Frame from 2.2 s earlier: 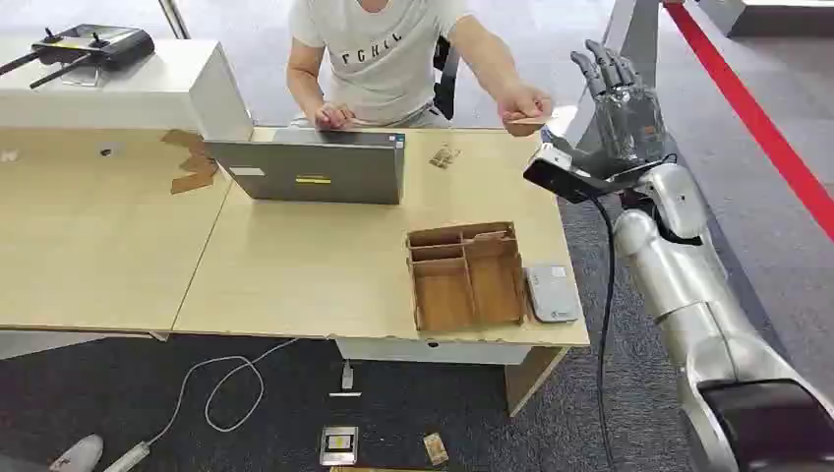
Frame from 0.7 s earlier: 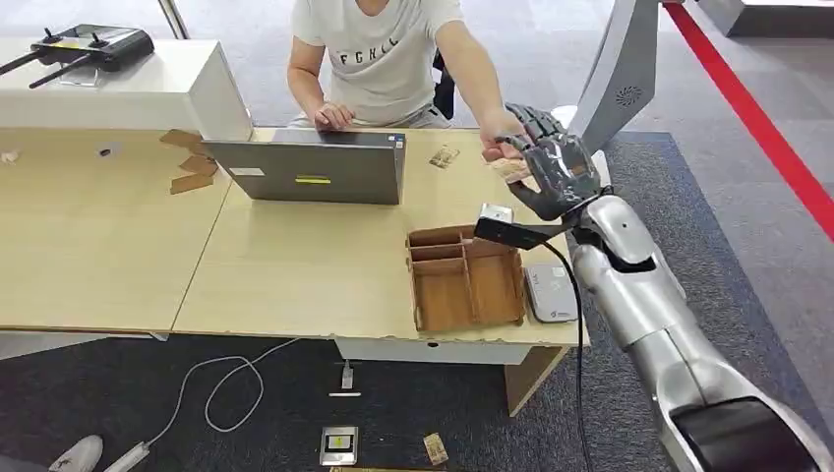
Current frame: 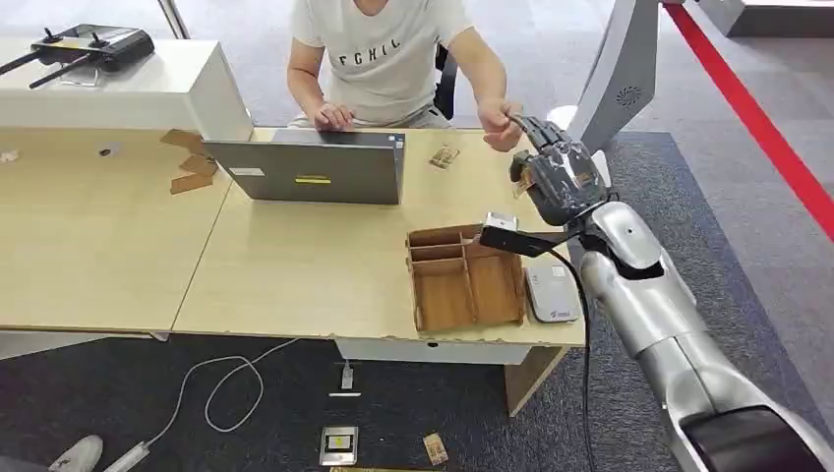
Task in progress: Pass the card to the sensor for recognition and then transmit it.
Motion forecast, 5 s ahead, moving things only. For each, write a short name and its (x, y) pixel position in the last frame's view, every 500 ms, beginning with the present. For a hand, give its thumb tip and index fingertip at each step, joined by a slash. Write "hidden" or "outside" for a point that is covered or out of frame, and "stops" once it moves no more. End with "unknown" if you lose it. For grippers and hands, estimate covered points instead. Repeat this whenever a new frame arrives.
tan printed card: (524, 183) (549, 194) (569, 212) (552, 235) (547, 246) (556, 267) (554, 273) (547, 262) (544, 235) (546, 201) (538, 193)
robot hand: (521, 180)/(513, 172) (549, 190)/(542, 187) (570, 208)/(562, 205) (553, 230)/(545, 228) (548, 243)/(539, 241) (557, 265)/(548, 263) (555, 271)/(547, 269) (550, 259)/(541, 256) (548, 231)/(538, 229) (549, 196)/(540, 195) (541, 190)/(531, 188)
human hand on the right: (503, 125)/(513, 133) (473, 141)/(473, 150) (456, 150)/(463, 160) (455, 150)/(462, 160) (454, 150)/(461, 160) (453, 150)/(461, 160) (453, 150)/(462, 160) (454, 151)/(462, 160) (458, 144)/(468, 154) (476, 143)/(494, 156) (503, 166)/(522, 176)

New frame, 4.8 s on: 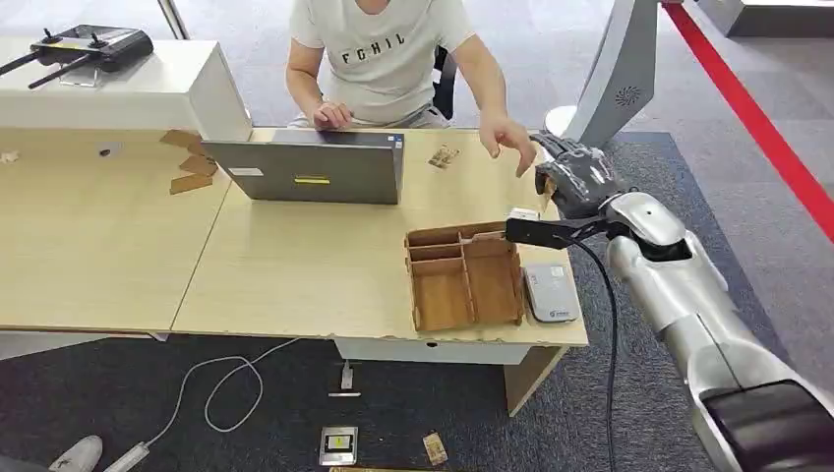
tan printed card: (546, 194) (526, 190) (502, 175) (440, 137) (440, 155) hidden hidden hidden hidden hidden hidden
robot hand: (549, 192)/(540, 190) (529, 186)/(519, 184) (522, 195)/(510, 177) (524, 233)/(506, 159) (526, 222)/(519, 162) (525, 249)/(516, 177) (500, 278)/(489, 201) (468, 275)/(445, 201) (436, 272)/(402, 202) (453, 253)/(434, 206) (480, 231)/(463, 184)
human hand on the right: (495, 155)/(519, 173) (513, 183)/(526, 180) (496, 169)/(507, 169) (445, 128)/(453, 137) (430, 151)/(438, 162) stops

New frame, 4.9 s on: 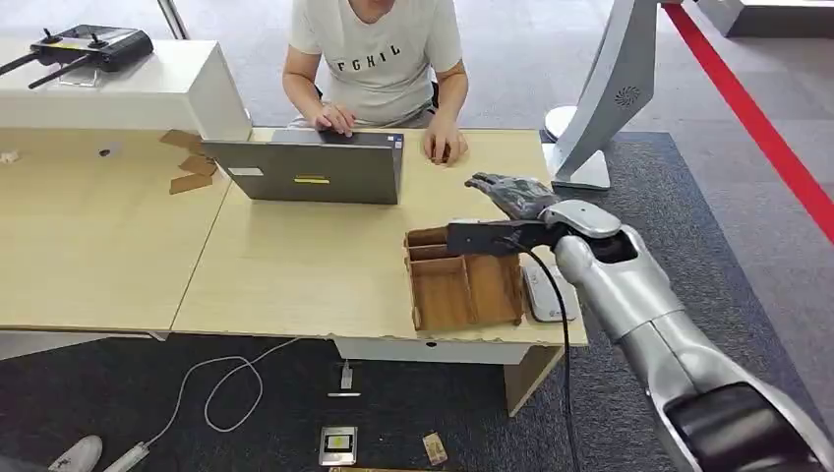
robot hand: (482, 231)/(465, 184) (472, 231)/(453, 183) (469, 240)/(452, 193) (478, 242)/(461, 196) (486, 243)/(470, 196) (490, 243)/(476, 197) (495, 246)/(483, 205) (495, 246)/(483, 204) (494, 247)/(482, 205) (491, 249)/(478, 209) (489, 249)/(475, 205)

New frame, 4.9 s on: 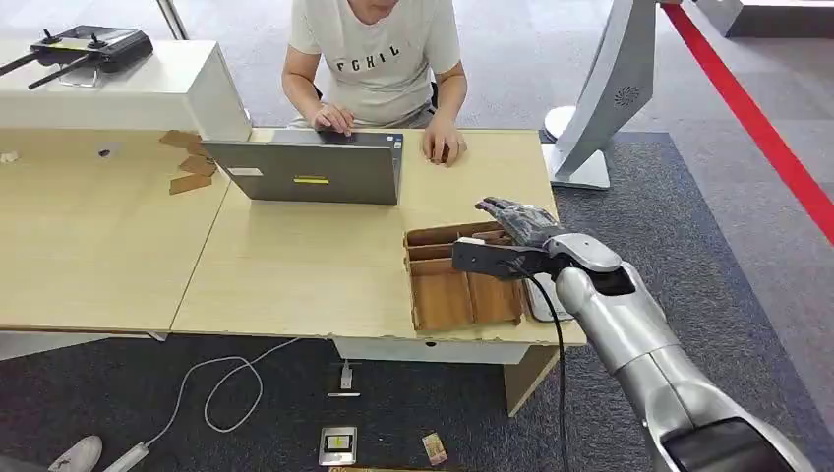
robot hand: (490, 249)/(476, 206) (486, 246)/(470, 201) (470, 246)/(451, 198) (470, 249)/(450, 203) (477, 245)/(459, 196) (482, 245)/(467, 198) (483, 248)/(467, 202) (483, 245)/(471, 215) (483, 243)/(475, 228) (481, 244)/(474, 232) (474, 246)/(465, 235)

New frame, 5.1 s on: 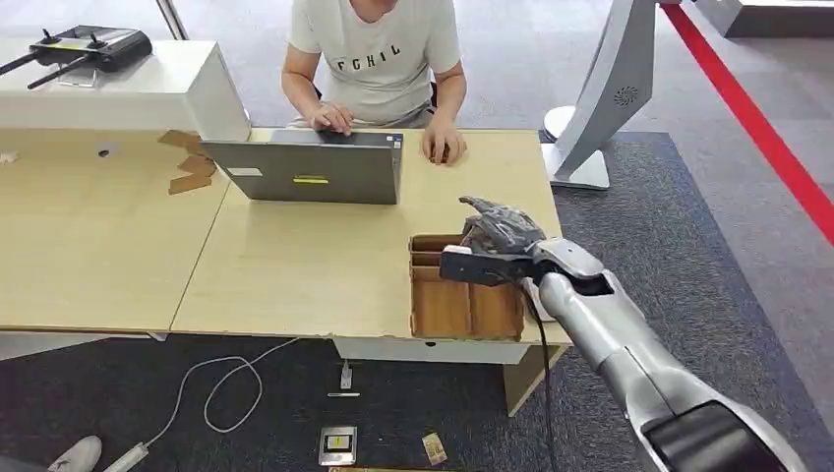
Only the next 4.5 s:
pale thin card: (477, 240) (467, 239) hidden hidden hidden hidden (442, 145) (440, 150) stops
robot hand: (472, 246)/(463, 236) (463, 245)/(453, 236) (453, 213)/(444, 212) (453, 198)/(444, 199) (459, 186)/(450, 187) (462, 186)/(453, 176) (467, 206)/(452, 155) (538, 194)/(533, 126) (633, 229)/(644, 172) (697, 372)/(717, 331)
human hand on the right: (427, 151)/(438, 162) (427, 151)/(438, 162) (430, 148)/(441, 158) (434, 150)/(445, 159) (448, 169)/(459, 174) (458, 150)/(470, 154) (451, 134)/(462, 139) (436, 142)/(446, 149) (426, 149)/(436, 159) (426, 149)/(435, 160)

